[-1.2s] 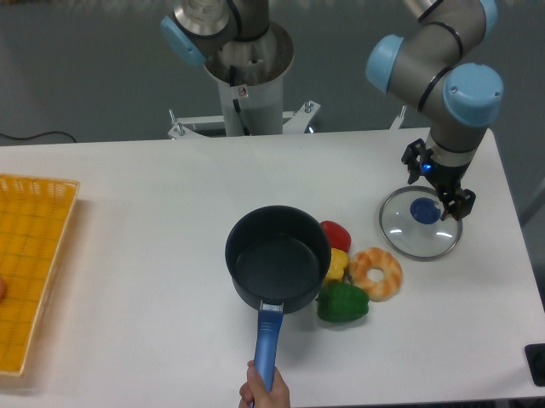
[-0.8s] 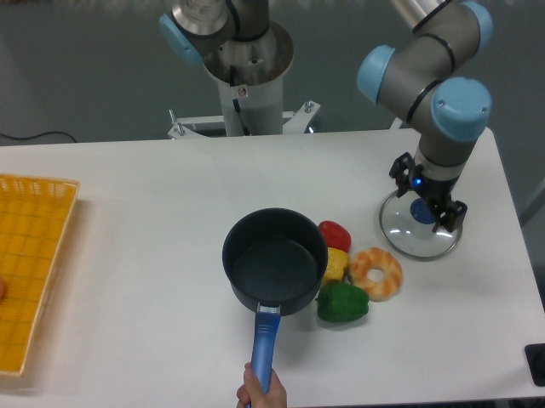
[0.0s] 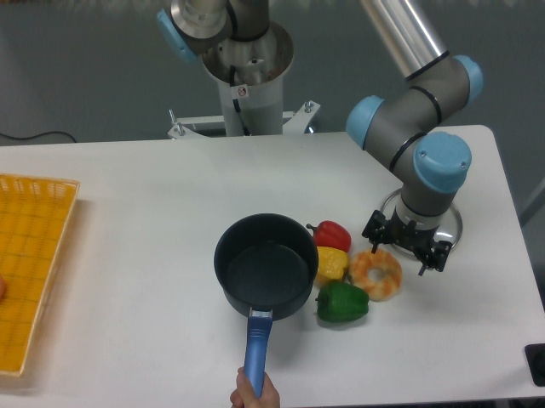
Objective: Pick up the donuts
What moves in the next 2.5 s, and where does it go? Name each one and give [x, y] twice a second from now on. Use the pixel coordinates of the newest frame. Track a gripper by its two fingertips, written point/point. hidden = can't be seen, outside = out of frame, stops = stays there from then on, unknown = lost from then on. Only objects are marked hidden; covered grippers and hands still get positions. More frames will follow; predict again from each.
gripper: [418, 269]/[375, 250] [424, 281]/[380, 264] [423, 286]/[380, 269] [417, 287]/[378, 271] [406, 286]/[384, 276] [399, 283]/[390, 279]

